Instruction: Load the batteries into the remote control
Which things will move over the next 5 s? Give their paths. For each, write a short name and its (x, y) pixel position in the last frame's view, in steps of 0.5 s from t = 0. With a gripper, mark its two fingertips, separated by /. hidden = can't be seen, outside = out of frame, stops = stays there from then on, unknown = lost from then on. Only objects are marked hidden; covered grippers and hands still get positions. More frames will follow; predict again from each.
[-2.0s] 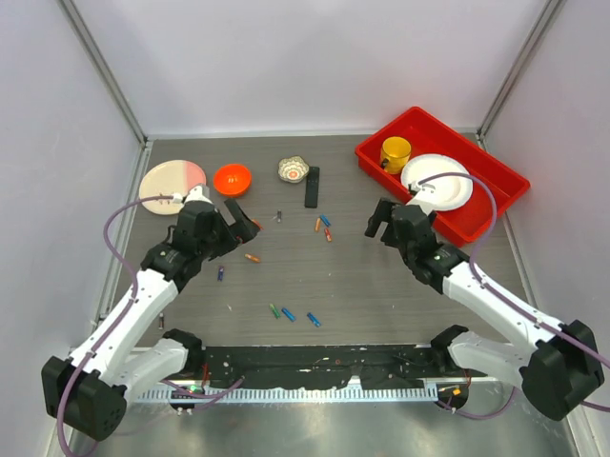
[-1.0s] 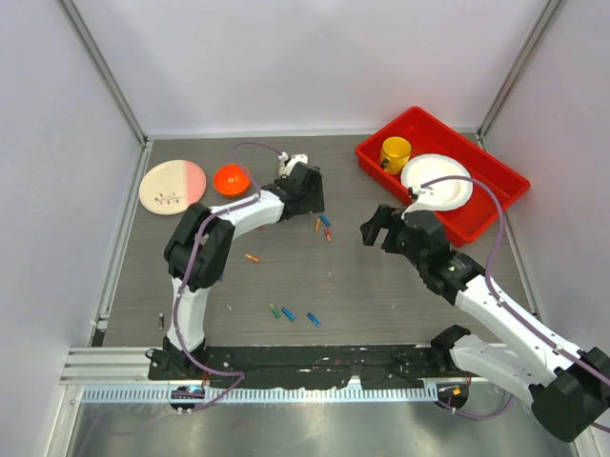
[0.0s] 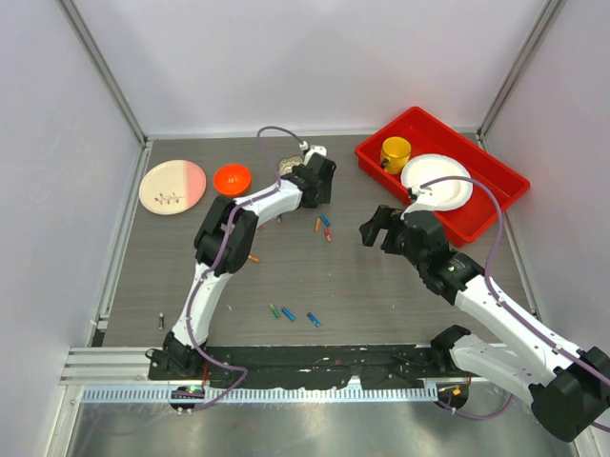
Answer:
black remote control: (312, 187) (312, 187) (311, 192) (310, 205) (309, 220) (315, 229) (319, 234) (319, 235) (318, 234) (319, 235) (327, 242)
robot's left gripper: (302, 195)/(322, 197) (305, 197)/(320, 198) (305, 202)/(317, 203) (305, 203)/(317, 204) (302, 232)/(309, 234) (310, 241)/(311, 242) (315, 248)/(315, 248) (315, 249)/(316, 249) (314, 248)/(314, 248) (314, 248)/(314, 248) (307, 244)/(308, 244)
robot's right gripper: (362, 228)/(391, 232) (363, 227)/(392, 232) (365, 227)/(394, 232) (369, 220)/(398, 226) (344, 227)/(363, 227) (330, 237)/(341, 233) (320, 232)/(333, 228) (314, 226)/(323, 223) (312, 232)/(317, 230) (311, 230)/(312, 229) (319, 238)/(324, 234)

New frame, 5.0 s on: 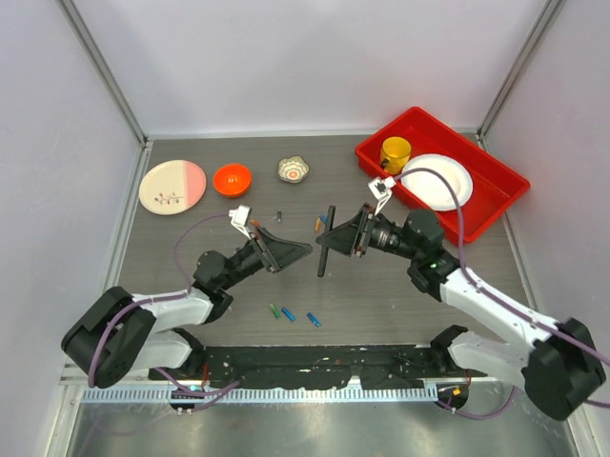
black remote control: (326, 241) (340, 256) (343, 265) (341, 266) (337, 266) (335, 260) (334, 258) (334, 256) (334, 255) (327, 249) (320, 242)
black battery cover: hidden (343, 277) (348, 284) (346, 285) (343, 284) (341, 279) (340, 277) (340, 276) (340, 275) (335, 267) (329, 260)
robot's left gripper: (309, 245)/(310, 245) (302, 207)/(317, 210) (316, 233)/(332, 235) (330, 242)/(339, 243) (334, 245)/(336, 245) (330, 238)/(332, 238) (332, 235)/(334, 235) (330, 236)/(339, 236) (337, 245)/(344, 245) (341, 248)/(344, 248) (331, 237)/(334, 237)
robot's right gripper: (317, 239)/(321, 235) (334, 261)/(346, 254) (331, 265)/(343, 257) (329, 267)/(341, 259) (324, 268)/(346, 255) (325, 273)/(347, 260) (328, 274)/(342, 266) (328, 273)/(341, 266) (327, 272)/(340, 264) (327, 273)/(340, 265) (327, 270)/(352, 254)

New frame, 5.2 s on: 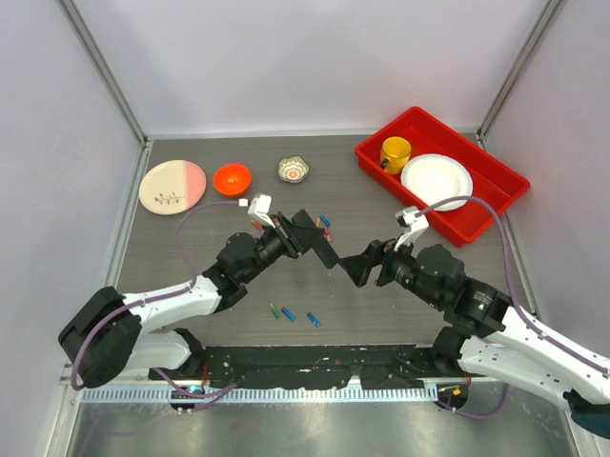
black remote control: (316, 239) (313, 238) (310, 237) (310, 237) (310, 237) (314, 242) (318, 247) (321, 251) stops
black battery cover: (327, 256) (325, 255) (324, 254) (324, 254) (324, 254) (327, 259) (330, 263) (333, 268) stops
robot's left gripper: (320, 228)/(322, 228) (313, 227)/(314, 227) (313, 226)/(315, 227) (313, 227)/(315, 227) (313, 226)/(314, 227) (313, 226)/(314, 227) (314, 231)/(315, 231) (327, 244)/(327, 242) stops
robot's right gripper: (339, 260)/(364, 251) (325, 256)/(341, 260) (317, 249)/(328, 253) (318, 247)/(327, 251) (318, 248)/(324, 251) (318, 247)/(328, 252) (327, 236)/(346, 236) (335, 262)/(364, 250) (329, 277)/(355, 262) (328, 277)/(352, 263) (330, 278)/(349, 266)

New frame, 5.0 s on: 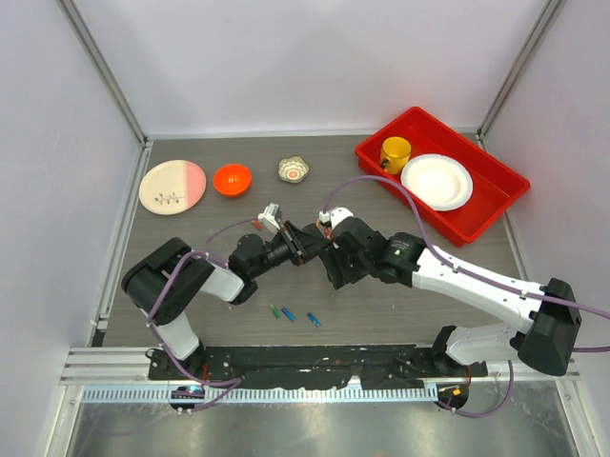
black remote control: (324, 251) (324, 250) (312, 243) (296, 242) (283, 252) (277, 258) (269, 256) (258, 254) (260, 256) stops
black battery cover: (335, 268) (335, 268) hidden hidden hidden (376, 243) (376, 243) hidden hidden hidden hidden
robot's left gripper: (330, 243)/(331, 241) (330, 242)/(331, 240) (329, 238)/(330, 236) (299, 225)/(299, 225) (288, 244)/(289, 243) (285, 249)/(287, 249) (271, 243)/(272, 242) (263, 245)/(264, 244) stops
robot's right gripper: (330, 278)/(349, 266) (333, 275)/(346, 267) (341, 271)/(354, 263) (374, 255)/(389, 253) (371, 242)/(385, 241) (369, 248)/(390, 245) (330, 235)/(354, 228) (291, 224)/(310, 220) (277, 216)/(295, 214) (278, 217)/(291, 214) (285, 216)/(290, 215)

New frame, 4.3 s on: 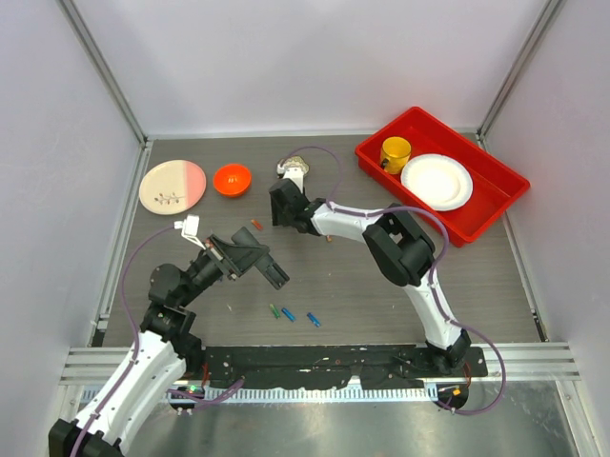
black remote control: (260, 258) (261, 258) (262, 259) (266, 262) (282, 270) (287, 267) (284, 266) (272, 264) stops
robot's left gripper: (266, 246)/(267, 246) (266, 247)/(267, 247) (267, 248)/(268, 248) (273, 251)/(274, 251) (290, 261)/(290, 261) (296, 256)/(296, 256) (292, 256)/(292, 256) (277, 251)/(277, 252) stops
robot's right gripper: (277, 217)/(292, 215) (281, 217)/(291, 215) (293, 217)/(293, 217) (325, 221)/(326, 221) (346, 256)/(346, 256) (340, 260)/(341, 260) (349, 247)/(350, 247) (352, 255)/(352, 255) (349, 258)/(350, 258) (346, 255)/(352, 262) (333, 251)/(358, 251)

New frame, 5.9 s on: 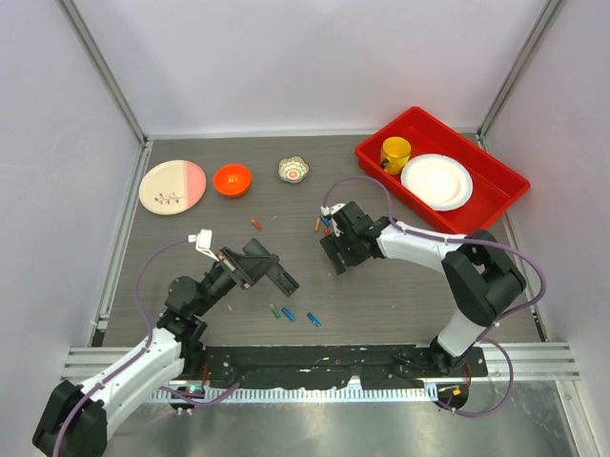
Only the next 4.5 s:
robot's right gripper: (338, 268)/(360, 255) (339, 264)/(358, 253) (341, 261)/(354, 254) (343, 255)/(358, 251) (342, 246)/(353, 257) (349, 251)/(358, 263) (350, 253)/(360, 264) (344, 251)/(361, 264) (344, 247)/(358, 244) (341, 259)/(349, 253)

